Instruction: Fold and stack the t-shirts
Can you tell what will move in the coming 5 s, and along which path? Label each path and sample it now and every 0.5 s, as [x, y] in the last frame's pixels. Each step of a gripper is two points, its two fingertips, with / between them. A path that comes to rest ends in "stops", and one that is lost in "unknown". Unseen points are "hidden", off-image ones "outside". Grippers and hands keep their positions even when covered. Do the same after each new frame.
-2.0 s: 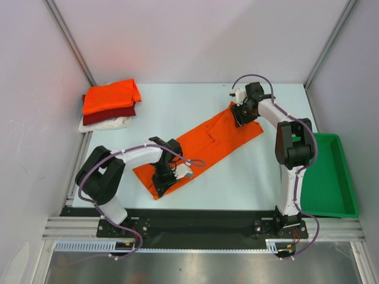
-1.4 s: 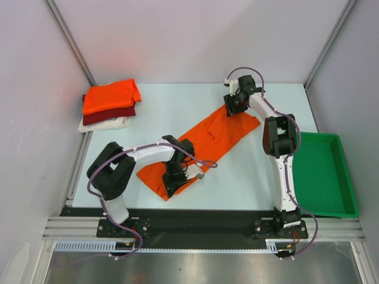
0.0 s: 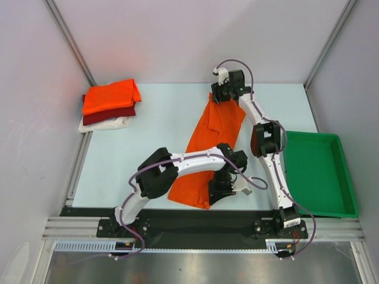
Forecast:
orange t-shirt: [209, 152] [210, 153] [211, 154] [212, 155] [212, 155] [210, 153] [206, 147] [203, 145] stops
robot's left gripper: [211, 205]/[211, 205] [232, 194]/[232, 206] [209, 112]/[216, 119] [197, 119]/[202, 120] [198, 124]/[203, 125] [204, 126]/[204, 126] [193, 119]/[193, 119] [188, 117]/[189, 117] [189, 110]/[193, 112] [186, 150]/[197, 154] [183, 148]/[195, 153]
robot's right gripper: [213, 100]/[219, 96] [223, 85]/[233, 81] [239, 99]/[250, 96] [252, 119]/[263, 118] [257, 122]/[268, 122] [259, 123]/[270, 123] [259, 123]/[270, 123] [258, 118]/[269, 118] [224, 105]/[233, 104] [221, 109]/[229, 109] [219, 97]/[227, 98]

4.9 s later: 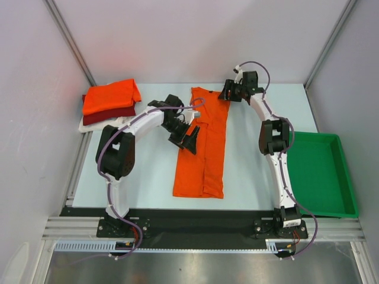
orange t-shirt: [203, 144] [203, 144] [203, 144] [203, 144] [203, 144] [203, 144] [203, 144] [203, 144] [205, 140] [206, 130] [206, 126]
robot's left gripper: [184, 149]/[195, 154] [176, 139]/[189, 146] [163, 144]/[178, 148] [164, 170]/[175, 168] [168, 185]/[177, 182] [172, 186]/[179, 185] [174, 188]/[178, 188] [176, 191]/[176, 191] [178, 178]/[178, 178] [185, 157]/[185, 157] [186, 137]/[186, 137]
robot's right gripper: [219, 99]/[227, 99] [222, 88]/[230, 89] [231, 106]/[238, 107] [227, 187]/[234, 190] [222, 192]/[228, 195] [219, 195]/[223, 197] [218, 195]/[221, 196] [221, 195]/[221, 195] [224, 190]/[224, 190] [222, 165]/[222, 165] [221, 146]/[221, 146]

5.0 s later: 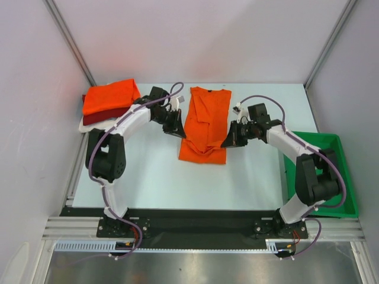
orange t-shirt: [206, 126] [206, 124] [206, 124] [206, 124] [206, 124] [207, 126] [209, 127] [209, 125] [209, 121] stops
robot's left gripper: [186, 137]/[186, 137] [181, 121]/[186, 120] [174, 146]/[184, 143] [176, 154]/[185, 149] [181, 155]/[185, 153] [184, 152]/[184, 152] [183, 141]/[183, 141] [186, 140]/[186, 140] [186, 97]/[195, 97] [173, 109]/[182, 106] [191, 114]/[198, 112]
robot's right gripper: [222, 147]/[222, 147] [220, 125]/[226, 126] [225, 157]/[232, 159] [221, 157]/[227, 160] [221, 157]/[225, 159] [224, 156]/[224, 156] [229, 150]/[229, 150] [230, 152]/[230, 152] [227, 101]/[234, 103] [218, 114]/[224, 115] [223, 116]/[229, 118]

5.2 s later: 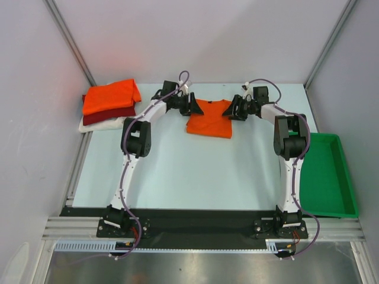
orange t-shirt: [210, 118] [190, 113] [167, 107] [149, 98] [137, 85] [124, 81] [115, 83] [106, 84] [100, 87] [101, 93] [101, 93]
robot's left gripper: [199, 116]/[204, 114] [192, 118]/[192, 118] [158, 107]/[158, 107] [144, 77]/[144, 77] [135, 70]/[135, 70] [114, 70]/[114, 70] [104, 76]/[104, 76] [103, 79]/[103, 79] [84, 73]/[95, 81] [123, 70]/[139, 81] [135, 85]/[157, 89]
robot's right gripper: [222, 116]/[228, 118] [228, 113]/[235, 115] [237, 124]/[245, 125] [249, 134]/[257, 136] [262, 140]/[270, 145] [262, 141]/[270, 146] [264, 141]/[271, 146] [266, 145]/[274, 151] [267, 147]/[274, 152] [266, 142]/[278, 150] [271, 132]/[290, 136]

